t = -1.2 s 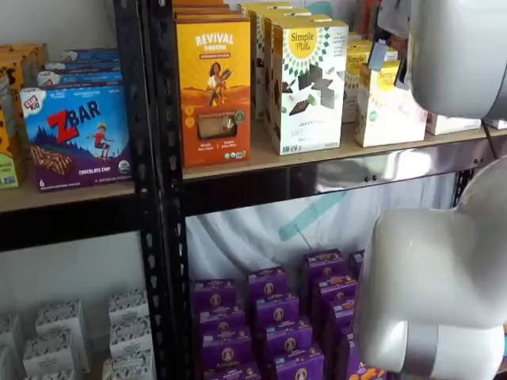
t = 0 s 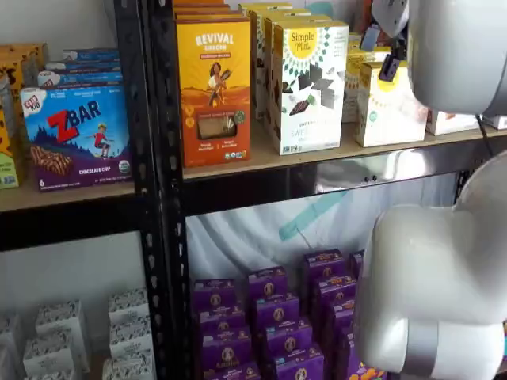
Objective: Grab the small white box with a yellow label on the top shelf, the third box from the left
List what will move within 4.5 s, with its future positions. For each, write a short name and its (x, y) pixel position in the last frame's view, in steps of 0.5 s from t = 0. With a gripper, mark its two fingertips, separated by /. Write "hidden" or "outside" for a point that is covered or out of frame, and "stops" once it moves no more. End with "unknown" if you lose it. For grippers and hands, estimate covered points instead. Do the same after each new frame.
small white box with yellow label: (391, 104) (391, 104) (391, 104) (391, 104) (391, 104) (391, 104) (392, 104) (392, 104) (395, 103) (402, 101)
robot gripper: (367, 49)/(386, 79) (370, 63)/(392, 87) (372, 68)/(394, 94) (373, 71)/(393, 99) (373, 73)/(390, 100) (375, 74)/(389, 99) (377, 76)/(388, 99) (378, 79)/(387, 100) (381, 79)/(390, 99) (388, 76)/(397, 97)

